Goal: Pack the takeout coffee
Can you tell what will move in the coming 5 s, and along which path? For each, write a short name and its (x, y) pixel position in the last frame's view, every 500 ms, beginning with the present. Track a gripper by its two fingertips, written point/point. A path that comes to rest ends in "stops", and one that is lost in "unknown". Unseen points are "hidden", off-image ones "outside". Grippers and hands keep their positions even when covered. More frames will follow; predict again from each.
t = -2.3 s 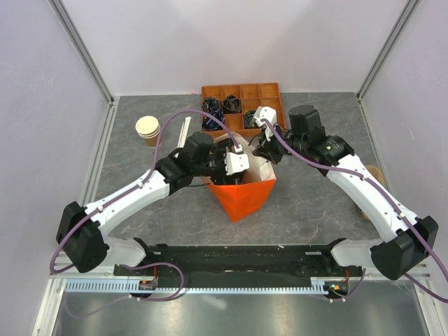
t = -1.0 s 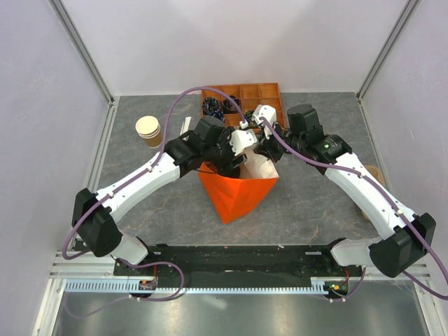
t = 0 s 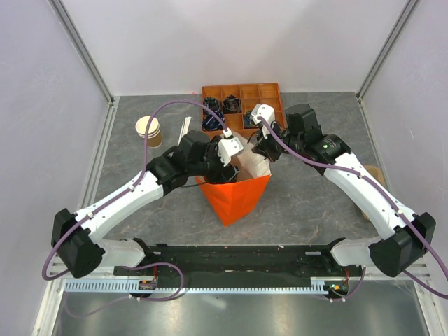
robot's left gripper: (225, 160)/(236, 179) (229, 154)/(239, 171) (236, 154)/(244, 163) (238, 163)/(239, 164) (241, 149)/(242, 149) (244, 138)/(246, 139) (245, 119)/(248, 122) (247, 105)/(255, 110) (243, 90)/(258, 98) (248, 82)/(260, 88) (247, 79)/(255, 83)

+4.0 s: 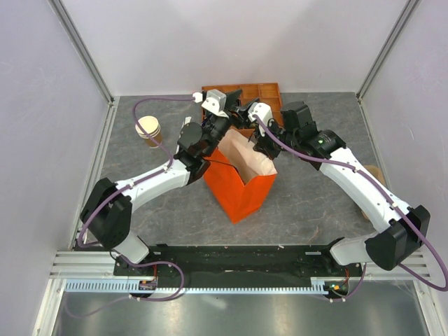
orange paper bag: (239, 176) (239, 174) (239, 173) (239, 172) (237, 171) (238, 171) (241, 177) (244, 182) (247, 186) (251, 191) (252, 192)
coffee cup with black lid: hidden hidden hidden (232, 169) (232, 169) (236, 169) (234, 175) (232, 181) (234, 188) (236, 192) (238, 193)
brown pulp cup carrier: hidden hidden hidden hidden hidden (238, 174) (242, 180) (244, 185) (247, 191) (249, 193) (251, 192)
robot's left gripper: (243, 90)/(259, 98) (249, 83)/(259, 87) (245, 79)/(255, 82) (235, 75)/(256, 83) (223, 76)/(245, 83) (186, 86)/(209, 87) (169, 112)/(192, 115) (171, 129)/(193, 133) (175, 137)/(195, 143) (175, 144)/(195, 152) (176, 149)/(193, 156)
robot's right gripper: (254, 148)/(254, 148) (254, 143)/(254, 143) (254, 145)/(254, 145) (254, 145)/(254, 145) (253, 145)/(253, 145) (249, 147)/(251, 142) (248, 147)/(248, 147) (247, 154)/(247, 154) (248, 159)/(248, 159) (244, 166)/(244, 166) (240, 167)/(240, 167)

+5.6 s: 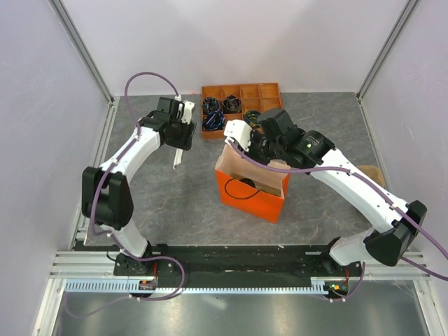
orange paper bag: (253, 182) (255, 179) (257, 178) (259, 174) (261, 171) stops
coffee cup with black lid: (244, 186) (246, 183) (247, 181) (250, 177) (251, 174) hidden hidden hidden hidden hidden hidden
robot's left gripper: (178, 143)/(190, 147) (180, 137)/(185, 138) (177, 131)/(181, 133) (179, 134)/(182, 135) (177, 134)/(179, 135) (179, 135)/(179, 136) (179, 136)/(179, 136) (176, 127)/(176, 127) (173, 127)/(179, 129) (176, 137)/(179, 138) (178, 136)/(178, 136)
robot's right gripper: (247, 154)/(247, 154) (253, 149)/(253, 149) (257, 148)/(257, 147) (261, 144)/(261, 143) (264, 139)/(264, 138) (260, 139)/(266, 131) (256, 141)/(270, 122) (253, 138)/(269, 117) (252, 133)/(268, 113) (252, 125)/(271, 105) (254, 122)/(273, 102)

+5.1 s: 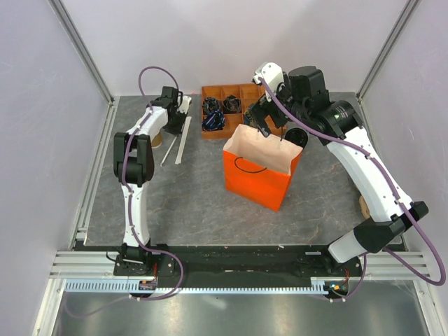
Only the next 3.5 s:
white wrapped straw: (172, 144) (176, 91) (237, 110) (261, 128) (259, 143) (258, 155) stops
robot's left gripper: (178, 135)/(178, 135) (181, 77)/(181, 77) (251, 86)/(251, 86) (268, 119)/(268, 119) (262, 112)/(262, 125) (199, 69)/(212, 82) (126, 73)/(144, 71) (127, 98)/(146, 94)
robot's right gripper: (254, 122)/(273, 102) (256, 112)/(279, 94) (269, 90)/(297, 75) (275, 90)/(304, 74) (268, 99)/(296, 84) (266, 74)/(291, 63) (320, 51)/(345, 49) (334, 80)/(359, 79)

